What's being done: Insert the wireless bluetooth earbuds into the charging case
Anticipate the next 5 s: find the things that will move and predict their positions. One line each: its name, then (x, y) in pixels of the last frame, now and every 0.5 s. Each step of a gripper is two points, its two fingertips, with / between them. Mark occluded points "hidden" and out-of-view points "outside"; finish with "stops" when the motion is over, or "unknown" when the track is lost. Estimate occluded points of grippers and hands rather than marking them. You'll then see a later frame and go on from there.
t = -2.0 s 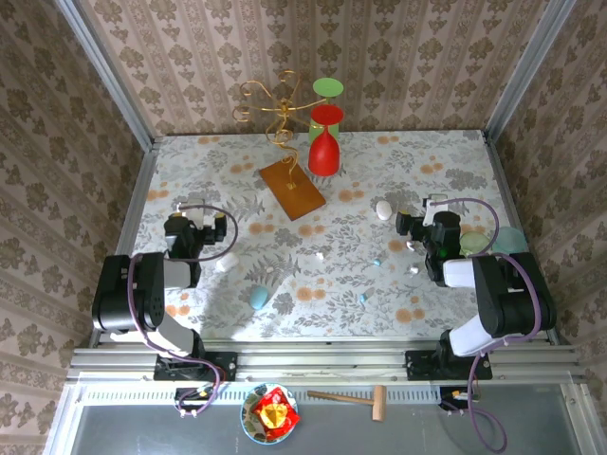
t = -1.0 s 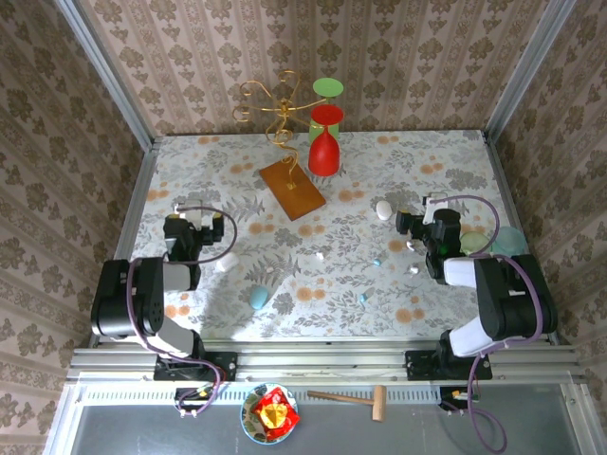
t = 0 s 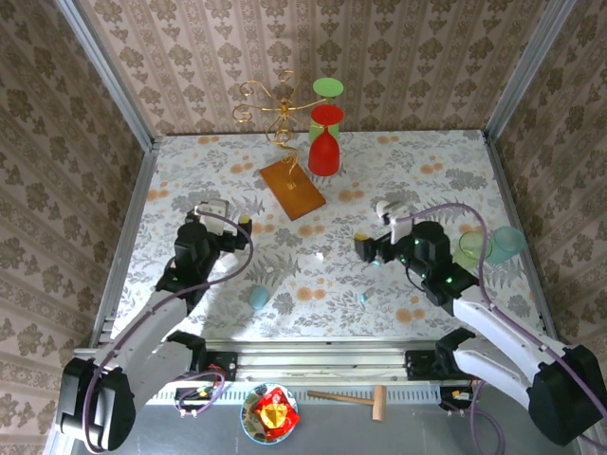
blue charging case: (259, 298) (259, 298) (259, 298) (257, 296) (266, 290) (286, 283) (295, 276) (301, 271) (301, 274) (305, 276) (307, 275)
robot's left gripper: (207, 209)/(243, 216) (195, 229)/(226, 224) (183, 236)/(213, 224) (184, 236)/(214, 225) (185, 236)/(215, 225) (214, 221)/(246, 225) (219, 218)/(251, 225) (218, 221)/(251, 227) (219, 219)/(251, 226) (221, 219)/(253, 227) (239, 216)/(269, 232)
robot's right gripper: (357, 234)/(386, 218) (286, 297)/(289, 262) (267, 310)/(261, 282) (261, 303)/(256, 284) (263, 300)/(260, 286) (300, 284)/(304, 270) (310, 284)/(317, 265) (305, 278)/(309, 265) (307, 281)/(309, 270) (305, 282)/(309, 268) (311, 282)/(313, 272)

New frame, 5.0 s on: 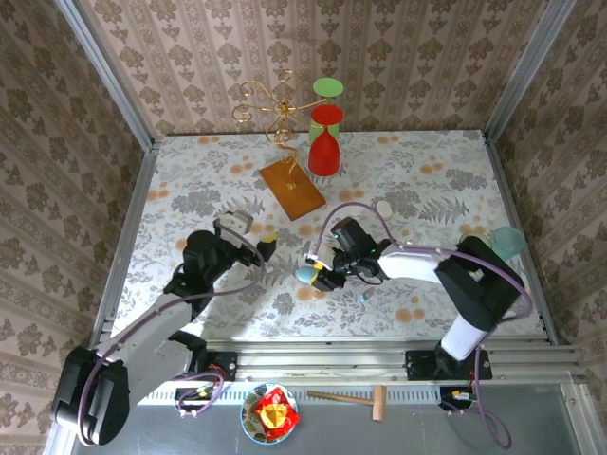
blue charging case: (307, 275) (328, 246) (329, 244) (327, 243) (325, 241) stops
robot's left gripper: (243, 216)/(273, 234) (296, 220)/(310, 254) (322, 231)/(325, 260) (328, 234)/(327, 257) (328, 232)/(327, 258) (327, 236)/(326, 254) (327, 235)/(326, 256) (327, 242)/(326, 253) (326, 237)/(325, 249) stops
robot's right gripper: (311, 281)/(314, 271) (330, 254)/(333, 242) (333, 255)/(334, 243) (329, 253)/(330, 241) (328, 251)/(329, 239) (329, 250)/(329, 238) (330, 252)/(331, 240) (330, 252)/(331, 241) (330, 255)/(331, 234) (330, 245)/(334, 225) (332, 236)/(341, 207)

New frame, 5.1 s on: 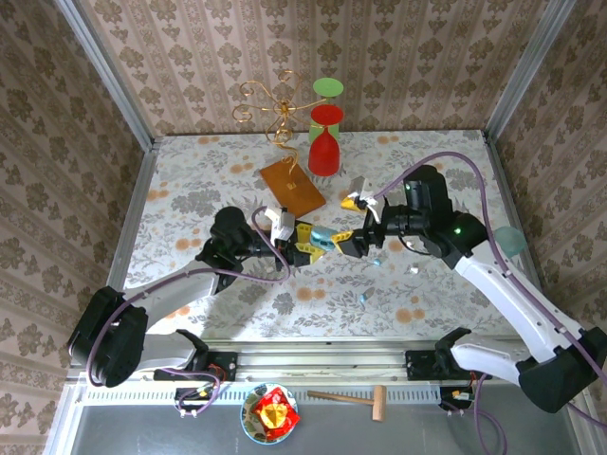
blue charging case: (323, 238) (322, 234) (321, 233) (320, 232) (319, 231) (315, 225) (308, 216) (301, 207) stops
robot's left gripper: (323, 238)/(323, 249) (321, 233)/(322, 244) (320, 232)/(320, 243) (318, 230)/(319, 241) (318, 234)/(319, 245) (307, 220)/(309, 231) (300, 210)/(303, 221) stops
robot's right gripper: (332, 236)/(342, 207) (335, 246)/(344, 212) (328, 245)/(337, 213) (325, 236)/(338, 206) (329, 218)/(346, 190) (335, 224)/(353, 192) (369, 215)/(400, 212) (366, 260)/(385, 266) (366, 266)/(381, 271) (368, 256)/(382, 261) (368, 244)/(380, 248)

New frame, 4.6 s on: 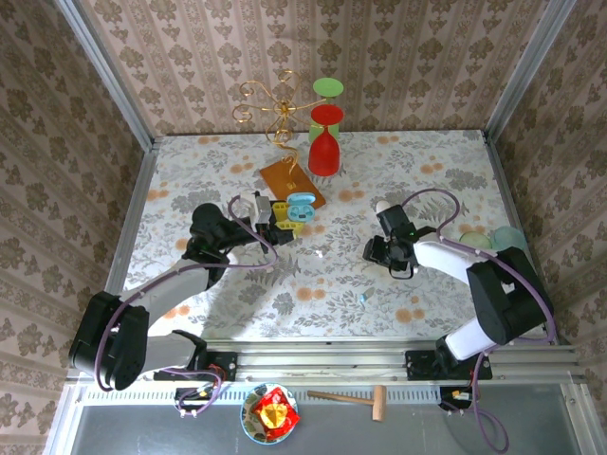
blue earbud: hidden hidden hidden hidden (367, 256) (368, 256) (368, 256) (369, 254) (367, 252) hidden (356, 261)
robot's right gripper: (369, 255)/(383, 260) (369, 242)/(380, 246) (373, 253)/(383, 258) (369, 250)/(378, 254) (366, 245)/(375, 249) (366, 241)/(374, 243) (366, 248)/(373, 249) (367, 248)/(371, 249) (370, 242)/(374, 243) (363, 252)/(367, 252) (353, 252)/(361, 252)

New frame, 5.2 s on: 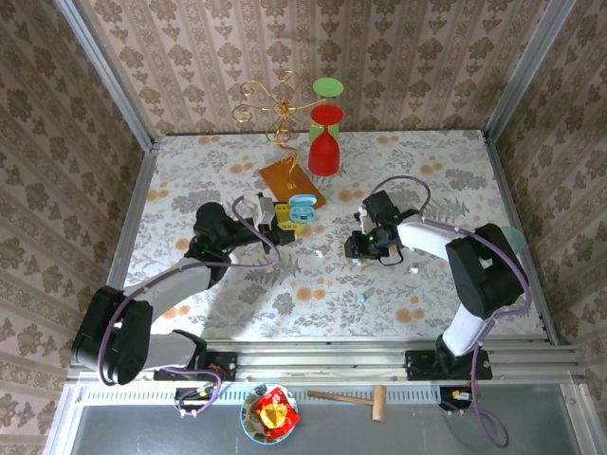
blue earbud: (356, 261) (356, 271) (356, 271) hidden hidden hidden (358, 254) (350, 242) (337, 224) (322, 217) (313, 212)
robot's right gripper: (348, 254)/(356, 254) (347, 257)/(355, 258) (352, 261)/(360, 259) (351, 267)/(358, 263) (353, 269)/(357, 266) (355, 257)/(359, 256) (356, 247)/(359, 248) (349, 234)/(351, 235) (335, 216)/(337, 217) (317, 204)/(318, 205) (313, 204)/(314, 205)

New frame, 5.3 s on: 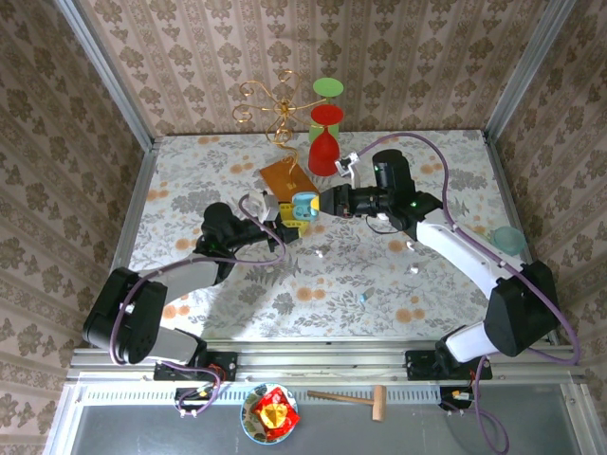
robot's right gripper: (312, 204)/(313, 205) (310, 204)/(315, 205) (311, 202)/(320, 203) (318, 205)/(326, 205) (316, 207)/(324, 207) (338, 209)/(350, 210) (358, 277)/(375, 281) (352, 294)/(367, 298) (342, 284)/(358, 287) (340, 278)/(356, 281) (343, 286)/(358, 291)

